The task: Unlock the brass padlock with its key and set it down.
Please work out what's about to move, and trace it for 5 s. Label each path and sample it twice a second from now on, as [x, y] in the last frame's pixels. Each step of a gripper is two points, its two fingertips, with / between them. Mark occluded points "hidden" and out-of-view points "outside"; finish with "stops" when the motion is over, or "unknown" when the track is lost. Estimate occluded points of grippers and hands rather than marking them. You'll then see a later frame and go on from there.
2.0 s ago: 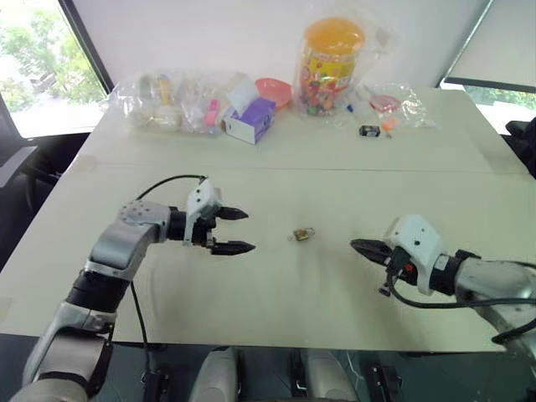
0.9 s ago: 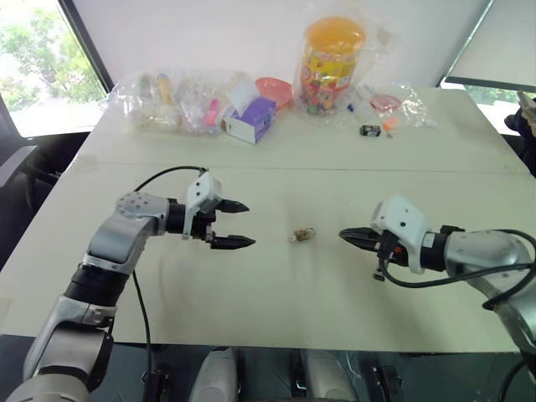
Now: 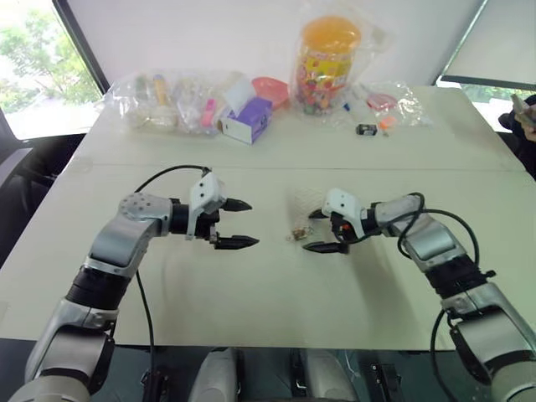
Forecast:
brass padlock: [303, 234] [299, 233] [293, 235] [306, 228] [302, 218] [302, 217] [301, 217] [301, 212] [301, 210] [299, 209] [297, 208]
small silver key: [291, 238] [286, 238] [282, 238] [294, 227] [287, 218] [287, 217] [286, 216] [286, 210] [286, 208] stops
left gripper: [252, 208]/[260, 241] [251, 210]/[259, 243] [254, 209]/[261, 242] [260, 212]/[270, 242] [283, 207]/[290, 237] [284, 210]/[289, 232] [290, 215]/[290, 218] [291, 209]/[291, 211] [292, 205]/[292, 209] [289, 206]/[292, 213] [287, 207]/[292, 216]
right gripper: [307, 217]/[302, 247] [300, 216]/[296, 248] [287, 230]/[288, 241] [301, 223]/[301, 232] [296, 209]/[296, 223] [296, 209]/[296, 224] [294, 209]/[295, 223] [296, 204]/[294, 219] [295, 203]/[293, 217] [293, 202]/[292, 217] [291, 201]/[290, 217]

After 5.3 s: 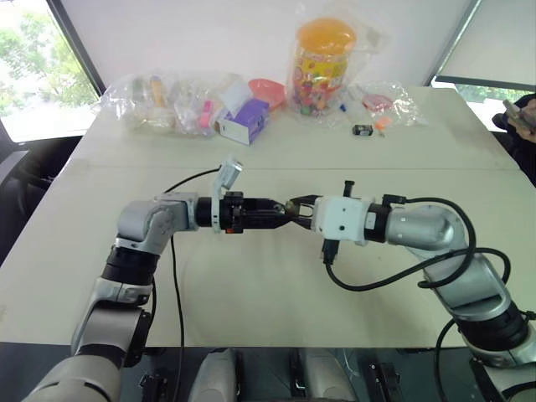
brass padlock: [296, 208] [298, 209] [300, 210] [297, 210] [291, 210] [289, 211] [290, 212] [301, 215] [318, 221] [321, 222] [312, 220]
small silver key: [281, 208] [282, 208] [283, 209] [279, 208] [274, 208] [273, 209] [274, 209] [286, 213] [305, 218] [308, 221] [298, 224]
left gripper: [286, 207]/[292, 219] [293, 207]/[296, 214] [297, 207]/[299, 211] [294, 208]/[296, 212] [287, 207]/[290, 211] [285, 208]/[288, 212] [287, 209]/[289, 213] [298, 212]/[301, 216] [317, 217]/[319, 220] [316, 217]/[325, 225] [291, 215]/[307, 230]
right gripper: [290, 200]/[290, 217] [292, 201]/[291, 216] [293, 196]/[292, 224] [296, 189]/[295, 230] [296, 199]/[296, 214] [298, 209]/[298, 212] [301, 215]/[301, 218] [315, 223]/[315, 226] [335, 234]/[334, 238] [343, 238]/[341, 241] [343, 240]/[342, 242]

